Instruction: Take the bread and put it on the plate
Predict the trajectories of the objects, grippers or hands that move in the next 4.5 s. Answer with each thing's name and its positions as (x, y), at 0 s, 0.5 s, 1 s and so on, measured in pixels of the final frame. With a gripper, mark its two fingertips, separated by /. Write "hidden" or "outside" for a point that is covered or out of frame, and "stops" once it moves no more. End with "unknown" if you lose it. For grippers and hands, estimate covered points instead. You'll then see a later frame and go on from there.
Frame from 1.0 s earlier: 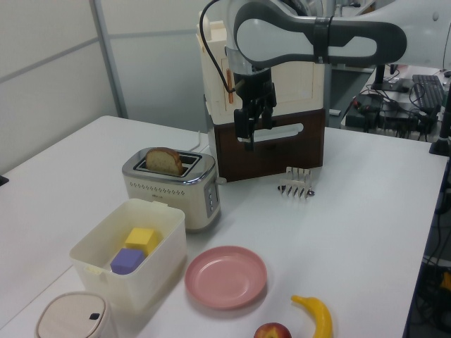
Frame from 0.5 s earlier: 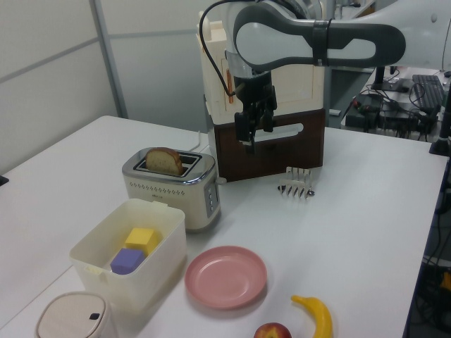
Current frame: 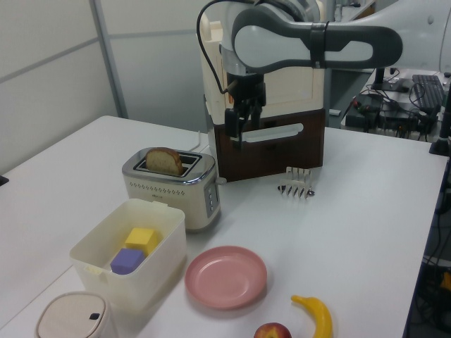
slice of bread: (166, 173) (166, 173) (166, 173) (164, 169) (162, 147) (186, 144) (209, 184) (226, 225) (226, 268) (227, 274)
gripper: (256, 127)/(239, 147) (223, 139)/(206, 158) (191, 149)/(172, 166) (172, 160)/(165, 166) (163, 133)/(161, 135) (188, 120)/(185, 122) (208, 164)/(206, 166) (220, 204)/(219, 205) (223, 244)/(220, 251) (230, 218)/(226, 237)

